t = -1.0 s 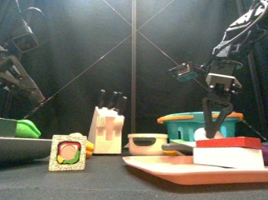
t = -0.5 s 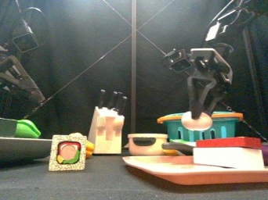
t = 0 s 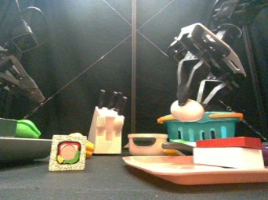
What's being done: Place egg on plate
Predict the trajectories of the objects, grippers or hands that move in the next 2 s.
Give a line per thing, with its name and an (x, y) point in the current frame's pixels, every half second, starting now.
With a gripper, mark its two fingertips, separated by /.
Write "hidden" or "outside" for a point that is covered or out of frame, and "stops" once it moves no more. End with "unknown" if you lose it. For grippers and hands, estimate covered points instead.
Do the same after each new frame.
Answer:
white egg: (187, 111) (184, 111) (188, 141) (179, 151) (163, 151)
robot's right gripper: (178, 96)/(199, 111) (168, 94)/(200, 112) (169, 130)/(208, 142) (158, 134)/(206, 148) (142, 117)/(189, 135)

